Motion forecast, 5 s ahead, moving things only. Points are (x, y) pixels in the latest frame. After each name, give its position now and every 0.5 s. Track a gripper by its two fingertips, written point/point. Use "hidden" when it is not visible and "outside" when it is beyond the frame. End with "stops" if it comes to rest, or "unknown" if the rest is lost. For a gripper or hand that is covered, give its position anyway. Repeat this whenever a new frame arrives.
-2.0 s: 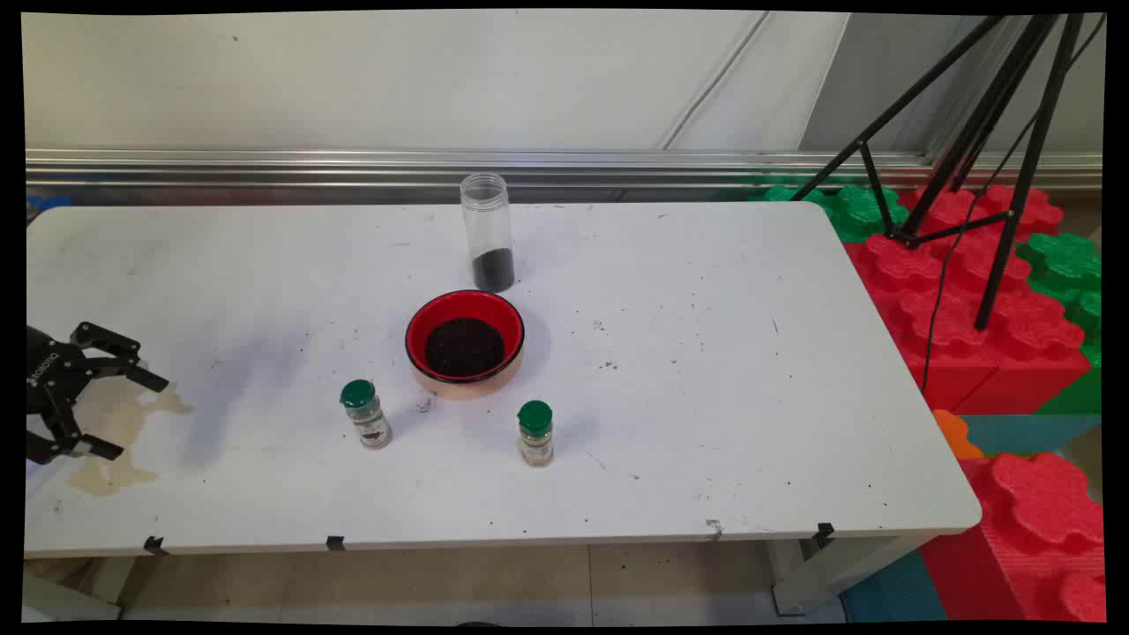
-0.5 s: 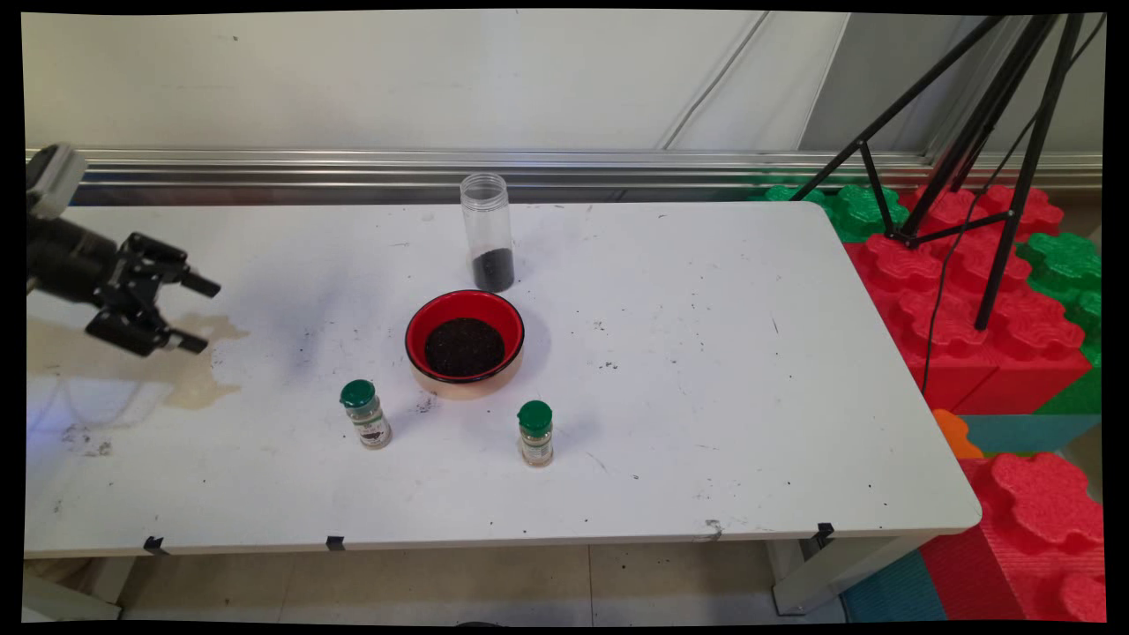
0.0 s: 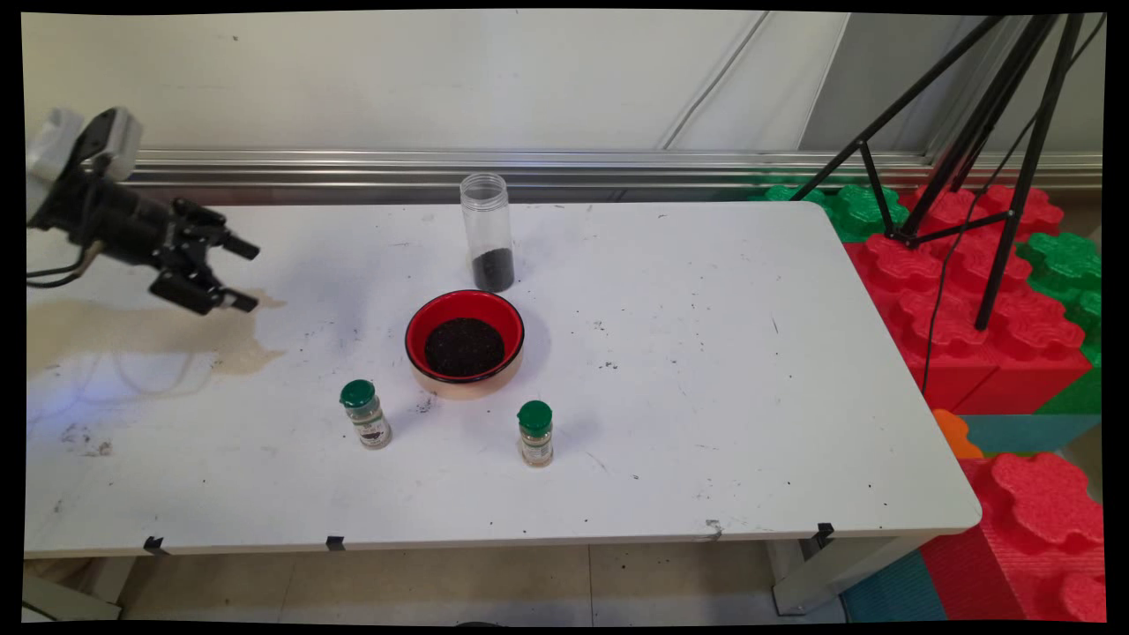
black two-finger gripper: (258, 252)/(256, 305) (309, 235)/(314, 283) (359, 222)/(368, 267) (406, 217)/(416, 260) (441, 219)/(451, 259) (465, 221)/(475, 259) (478, 223)/(487, 260) (482, 227)/(491, 263) (485, 231)/(493, 265) (492, 238)/(498, 266) (495, 240)/(501, 265)

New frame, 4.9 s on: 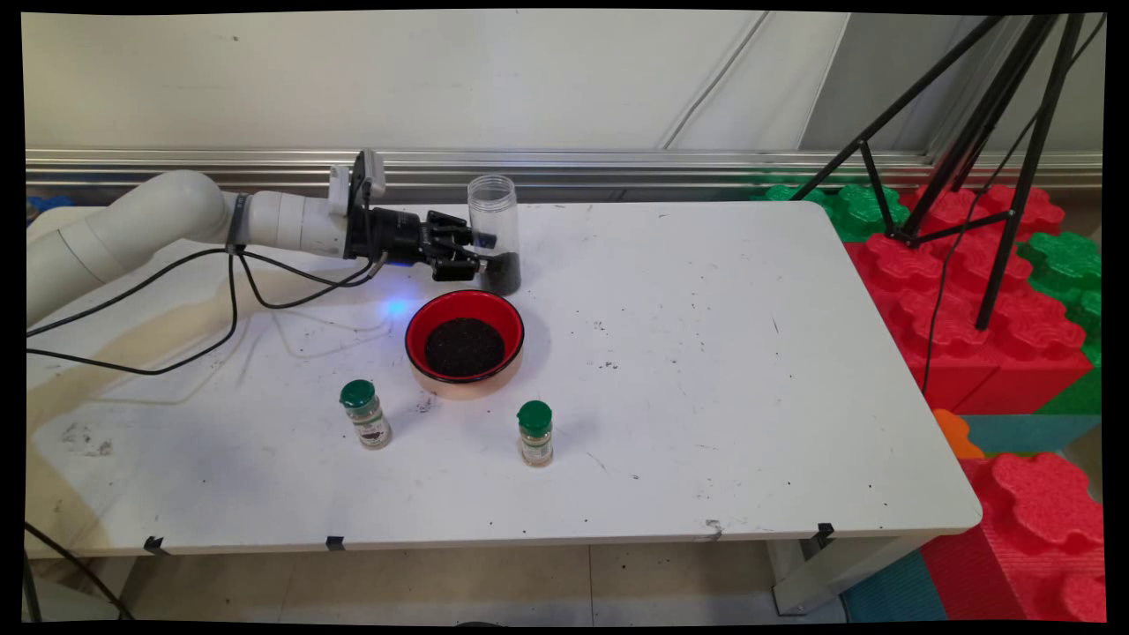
clear plastic jar: (496, 235) (494, 229) (489, 219) (477, 219) (471, 232) (466, 244) (464, 254) (466, 259) (463, 254) (461, 248) (459, 242)
black two-finger gripper: (496, 242)/(501, 266) (494, 234)/(500, 260) (490, 222)/(494, 250) (481, 217)/(482, 253) (478, 227)/(475, 265) (475, 236)/(469, 277) (476, 240)/(468, 279) (480, 237)/(471, 275) (479, 231)/(469, 266) (479, 226)/(468, 257) (478, 220)/(466, 247)

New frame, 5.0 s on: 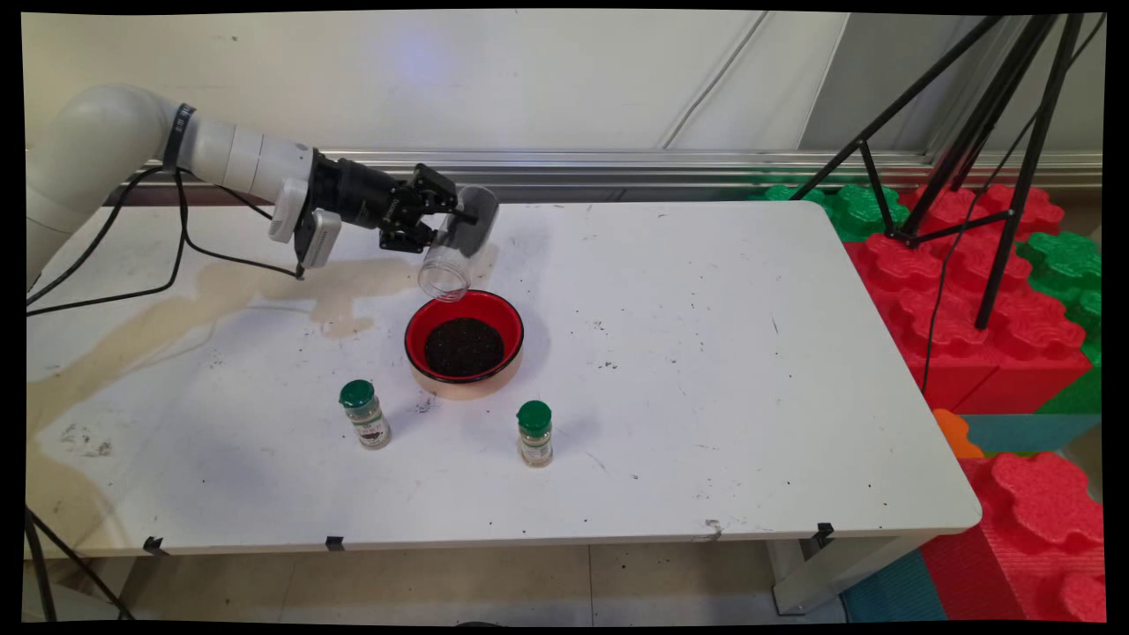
clear plastic jar: (459, 242) (466, 231) (472, 220) (478, 209) (477, 205) (475, 205) (475, 208) stops
black two-finger gripper: (478, 220)/(466, 247) (484, 207)/(473, 229) (491, 194)/(481, 212) (496, 181)/(487, 195) (495, 178)/(487, 192) (493, 180)/(485, 191) (492, 183)/(485, 192) (494, 185)/(487, 194) stops

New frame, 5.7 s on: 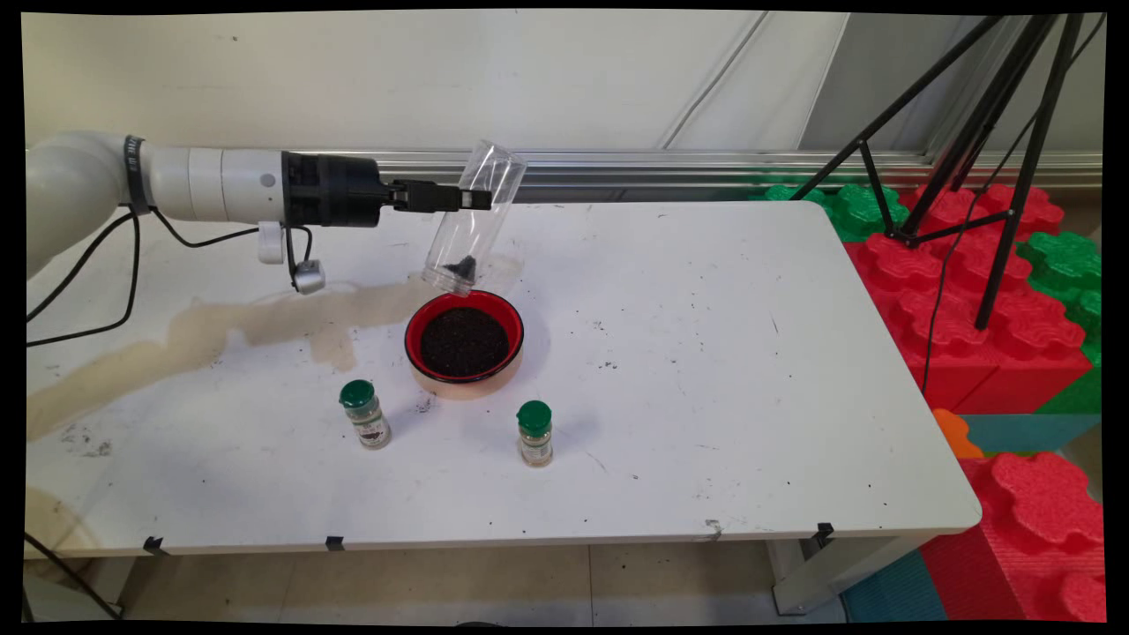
clear plastic jar: (473, 217) (473, 221) (475, 224) (472, 224) (469, 213) (465, 195) (460, 182) (456, 171) (455, 161) stops
black two-finger gripper: (490, 201)/(485, 199) (490, 205)/(485, 203) (490, 208)/(485, 206) (489, 207)/(484, 205) (487, 192)/(480, 201) (483, 165)/(476, 187) (476, 146)/(466, 182) (470, 136)/(461, 183) (466, 133)/(457, 183) (464, 142)/(456, 189) (464, 155)/(458, 198)

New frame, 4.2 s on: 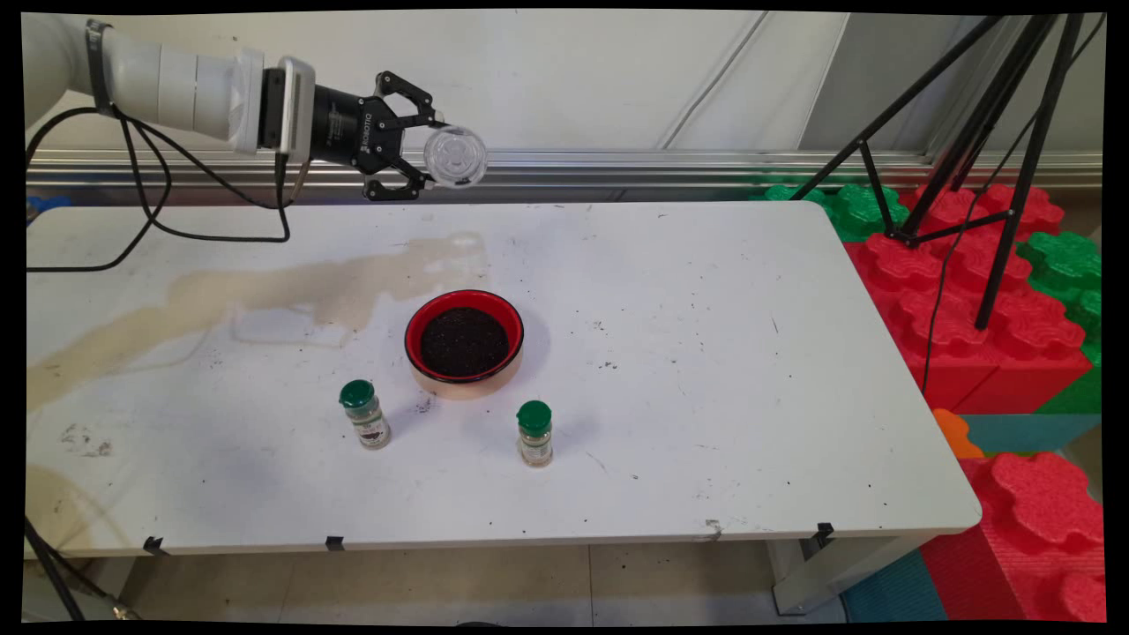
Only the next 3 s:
clear plastic jar: (455, 157) (457, 160) (460, 168) (464, 189) (467, 211) (466, 226) (466, 234)
black two-finger gripper: (464, 134)/(455, 183) (464, 147)/(457, 193) (464, 163)/(460, 204) (464, 187)/(464, 223) (464, 210)/(468, 242) (464, 228)/(468, 257) (462, 235)/(468, 264)

